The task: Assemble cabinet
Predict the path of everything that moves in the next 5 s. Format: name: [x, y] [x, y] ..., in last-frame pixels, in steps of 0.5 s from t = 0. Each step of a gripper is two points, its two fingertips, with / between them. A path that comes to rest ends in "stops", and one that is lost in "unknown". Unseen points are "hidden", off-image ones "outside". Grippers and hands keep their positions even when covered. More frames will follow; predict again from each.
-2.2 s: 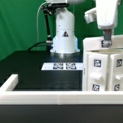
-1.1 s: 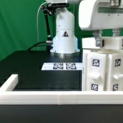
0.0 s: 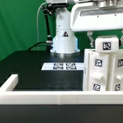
white cabinet top: [107, 44] [106, 44] [106, 44] [107, 44] [106, 44] [104, 45] stops
gripper: [97, 47]/[117, 46] [97, 46]/[116, 46] [99, 46]/[114, 46] [103, 46]/[110, 46] [107, 45]/[106, 46] [108, 44]/[108, 46] [111, 37]/[113, 36] [108, 38]/[121, 36] [106, 35]/outside [103, 35]/outside [101, 35]/outside

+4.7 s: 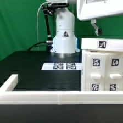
white cabinet top: [104, 45] [104, 45] [104, 45] [104, 45] [104, 45] [103, 45] [104, 45] [106, 45] [107, 45] [107, 45] [106, 45]
white cabinet body with doors: [104, 73] [104, 73] [104, 73] [104, 73] [104, 73] [103, 73] [104, 73] [105, 73] [106, 73] [107, 73] [107, 72]
gripper: [102, 34]/outside [100, 35]/outside [107, 34]/outside [110, 40]/[118, 39] [108, 44]/[115, 42] [108, 45]/[113, 44] [105, 45]/[114, 44] [102, 44]/[118, 44] [99, 44]/[119, 45] [97, 44]/[118, 45] [97, 45]/[115, 44]

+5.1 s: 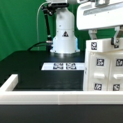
white cabinet top: [106, 45] [108, 44] [109, 45] [106, 47] stops
gripper: [97, 45]/[114, 44] [100, 45]/[109, 44] [106, 44]/[106, 44] [110, 44]/[107, 45] [113, 35]/[112, 33] [109, 37]/[119, 34] [103, 37]/outside [101, 37]/outside [100, 35]/outside [99, 36]/[121, 34] [101, 39]/[109, 36]

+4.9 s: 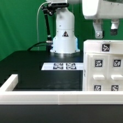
white cabinet top: [106, 47] [106, 47] [106, 47] [105, 47] [105, 47] [105, 47] [103, 47] [101, 47] [100, 47] [103, 46] [106, 45]
white cabinet body with doors: [106, 74] [106, 74] [106, 74] [105, 74] [104, 74] [103, 74] [102, 74] [101, 74] [100, 73] [102, 73] [104, 72]
gripper: [101, 37]/[112, 35] [101, 40]/[104, 37] [96, 46]/[100, 43] [95, 47]/[99, 44] [93, 47]/[100, 45] [89, 46]/[103, 45] [91, 45]/[111, 45] [93, 45]/[112, 45] [96, 44]/[114, 46] [105, 45]/[118, 45] [111, 44]/[118, 45]

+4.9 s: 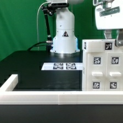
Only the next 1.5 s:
white cabinet top: [106, 46] [106, 44] [101, 46] [101, 46]
white cabinet body with doors: [104, 72] [103, 70] [101, 72] [100, 72]
gripper: [109, 44]/[118, 45] [116, 44]/[117, 45] [118, 44]/[118, 46] [118, 44]/[118, 46]

